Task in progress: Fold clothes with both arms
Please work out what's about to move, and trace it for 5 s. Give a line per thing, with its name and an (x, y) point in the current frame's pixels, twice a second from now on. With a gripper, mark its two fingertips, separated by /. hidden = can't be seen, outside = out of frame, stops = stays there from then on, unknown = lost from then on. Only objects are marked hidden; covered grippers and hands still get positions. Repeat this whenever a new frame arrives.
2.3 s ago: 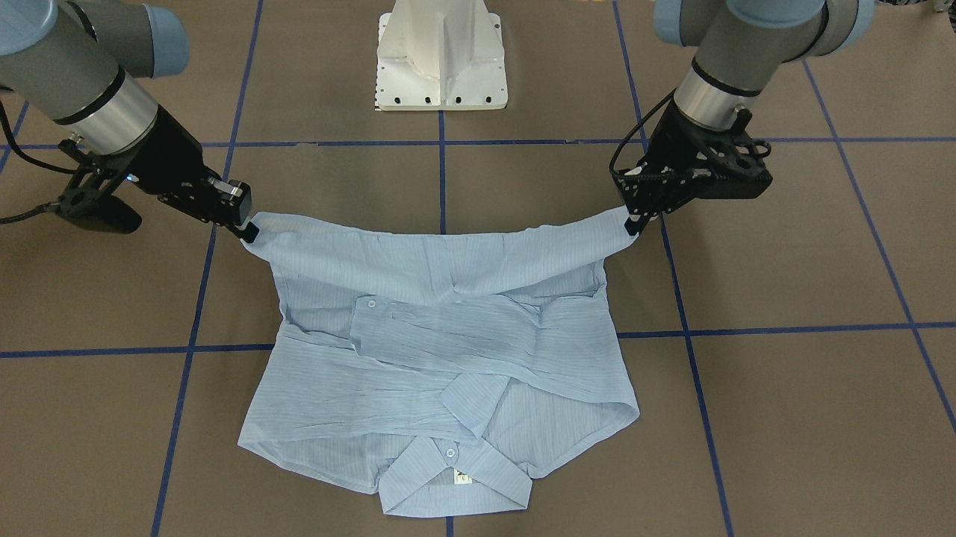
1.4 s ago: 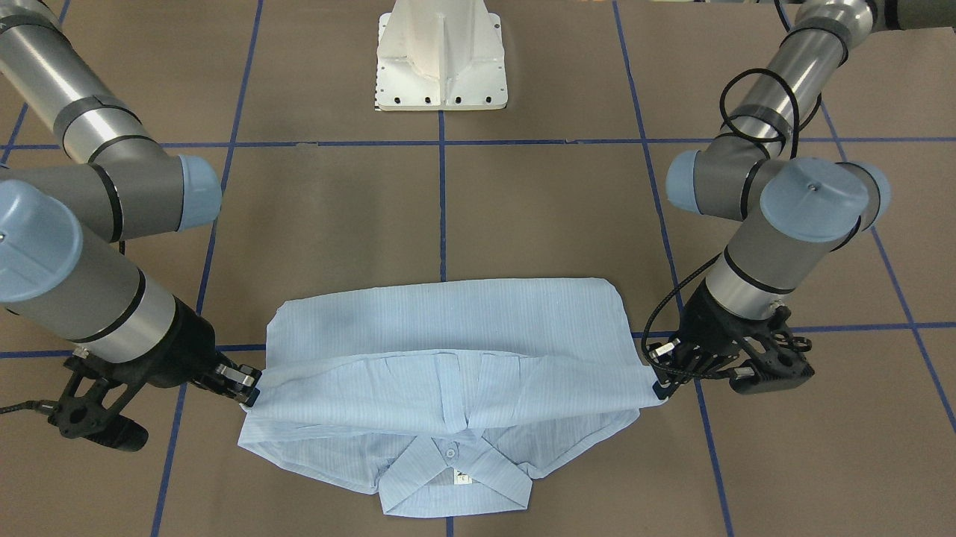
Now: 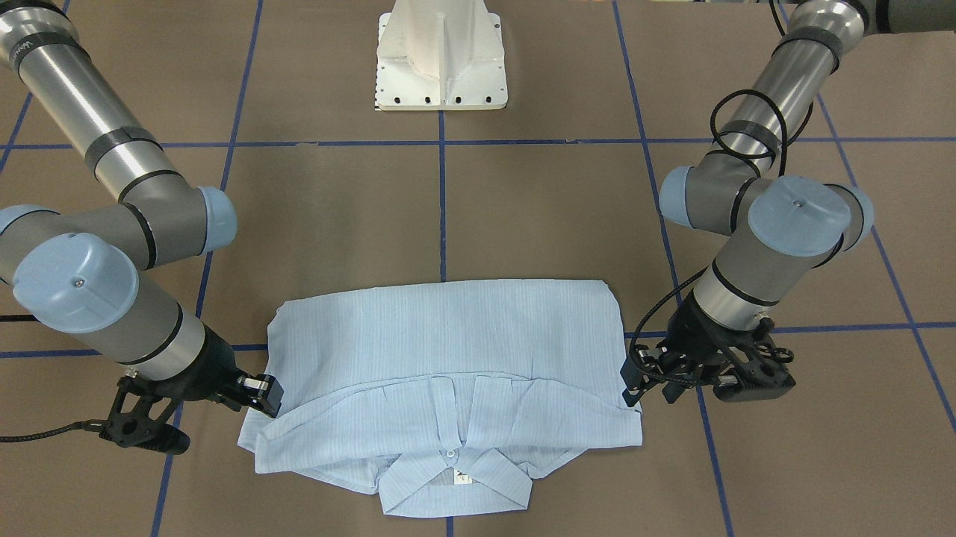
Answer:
light blue collared shirt: (445, 385) (445, 385) (445, 385) (445, 385) (445, 385) (445, 385) (445, 385) (445, 385) (445, 385) (437, 378) (405, 351)
robot's left gripper: (663, 398)/(629, 400) (684, 379)/(631, 381) (684, 376)/(631, 376) (684, 375)/(631, 375) (687, 373)/(635, 374) (689, 372)/(637, 373) stops
robot's right gripper: (274, 410)/(246, 406) (299, 364)/(246, 362) (307, 324)/(265, 324) (292, 328)/(264, 328) (288, 331)/(260, 331) (290, 329)/(272, 329) (276, 331)/(275, 331) (283, 332)/(266, 332) (282, 333)/(268, 332) (276, 333)/(273, 333) (272, 313)/(272, 313)

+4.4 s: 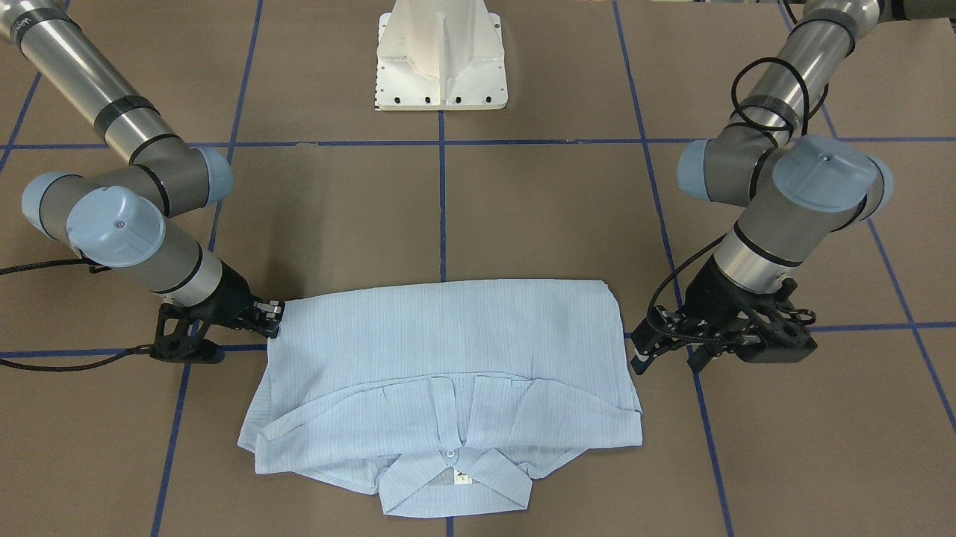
light blue collared shirt: (445, 385) (413, 358) (381, 331) (349, 295) (322, 239) (320, 225) stops
robot's left gripper: (689, 369)/(637, 369) (689, 368)/(636, 368) (690, 360)/(639, 360) (684, 351)/(633, 352) (672, 345)/(622, 344) (658, 337)/(607, 334) (588, 298)/(539, 288) (526, 261)/(484, 248) (496, 259)/(464, 250) (481, 250)/(460, 244) (479, 249)/(461, 244)
robot's right gripper: (277, 333)/(273, 333) (276, 325)/(276, 325) (242, 249)/(241, 249) (222, 161)/(221, 161) (244, 84)/(244, 84) (278, 59)/(262, 65) (321, 95)/(278, 115) (305, 127)/(259, 148) (298, 136)/(251, 157) stops

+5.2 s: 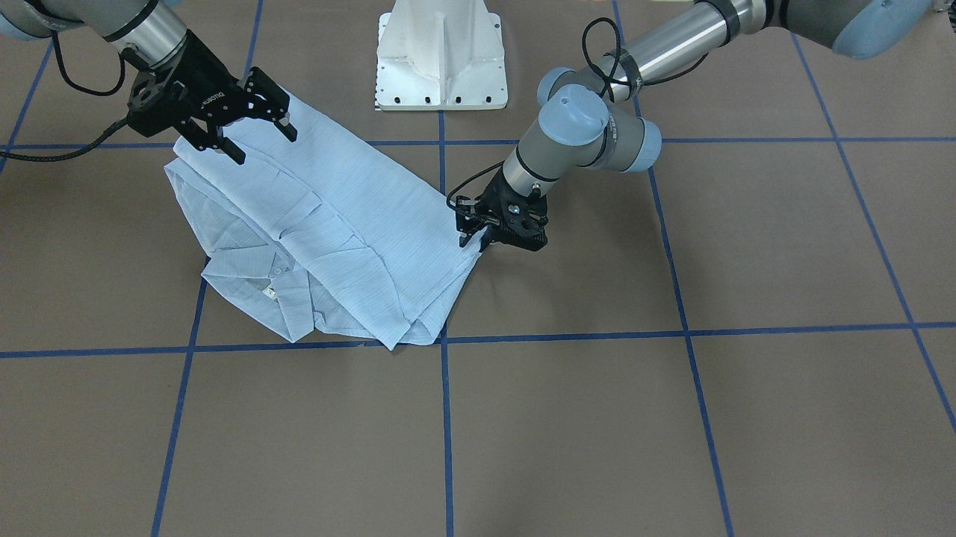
light blue collared shirt: (320, 225) (320, 225) (320, 225) (320, 225) (360, 243) (385, 273) (408, 304) (427, 330) stops
robot's left gripper: (478, 249)/(461, 244) (474, 245)/(458, 240) (472, 243)/(461, 240) (475, 237)/(475, 237) (524, 263)/(524, 263) (530, 346)/(530, 346) (547, 438)/(547, 438) (552, 461)/(531, 460) (607, 460)/(548, 454) (631, 456)/(572, 449) (655, 388)/(600, 379)
robot's right gripper: (294, 139)/(246, 161) (293, 141)/(246, 162) (292, 144)/(245, 164) (290, 145)/(242, 165) (288, 152)/(240, 170) (287, 155)/(239, 173) (287, 158)/(238, 175) (289, 162)/(240, 180) (309, 183)/(259, 200) (330, 192)/(279, 208) (376, 200)/(322, 215)

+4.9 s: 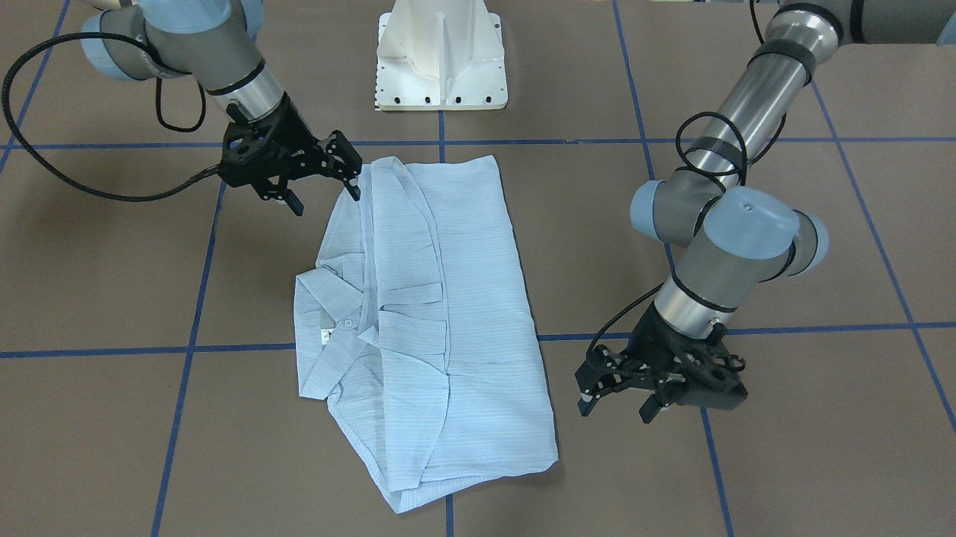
robot's left gripper: (648, 402)/(592, 393) (673, 346)/(619, 334) (675, 342)/(622, 330) (673, 342)/(621, 331) (673, 342)/(621, 331) (672, 342)/(620, 331) (671, 341)/(619, 330) (667, 341)/(615, 330) stops
robot's right gripper: (368, 199)/(315, 213) (400, 210)/(348, 227) (421, 202)/(376, 221) (425, 190)/(388, 207) (425, 188)/(397, 201) (420, 191)/(401, 200) (410, 198)/(409, 198) (400, 201)/(400, 202) (322, 199)/(321, 199) (313, 203)/(287, 211) (377, 220)/(326, 238)

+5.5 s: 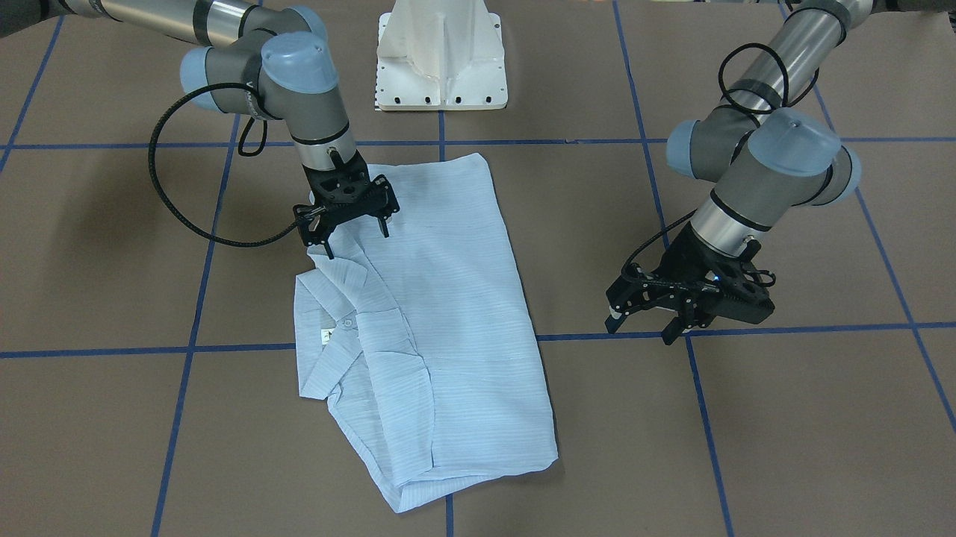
robot's right gripper: (377, 242)/(328, 263) (365, 243)/(319, 265) (359, 244)/(314, 265) (354, 248)/(308, 270) (329, 257)/(281, 280) (267, 276)/(214, 298) (281, 289)/(225, 315) (343, 296)/(291, 325) (366, 300)/(317, 329) (366, 302)/(319, 330) (350, 316)/(301, 342)

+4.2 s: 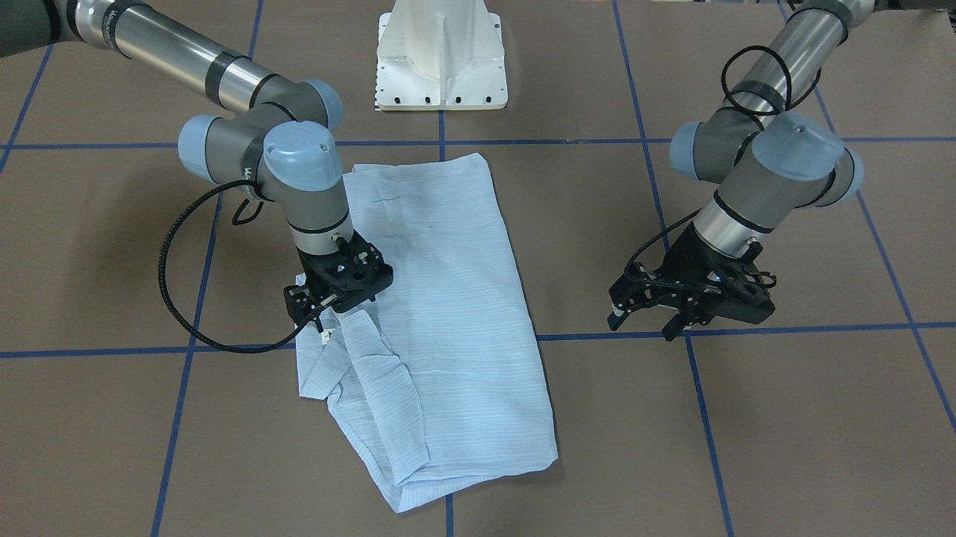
robot's left gripper: (662, 337)/(612, 327) (662, 337)/(611, 326) (657, 336)/(607, 325) (650, 335)/(600, 323) (640, 327)/(589, 314) (579, 251)/(531, 242) (526, 170)/(482, 169) (510, 149)/(469, 153) (503, 156)/(464, 161) (489, 160)/(455, 164) (487, 166)/(458, 169)
robot's right gripper: (368, 300)/(321, 328) (361, 306)/(313, 333) (332, 328)/(281, 354) (269, 348)/(213, 377) (277, 343)/(219, 375) (274, 311)/(215, 339) (263, 256)/(205, 274) (265, 229)/(210, 244) stops

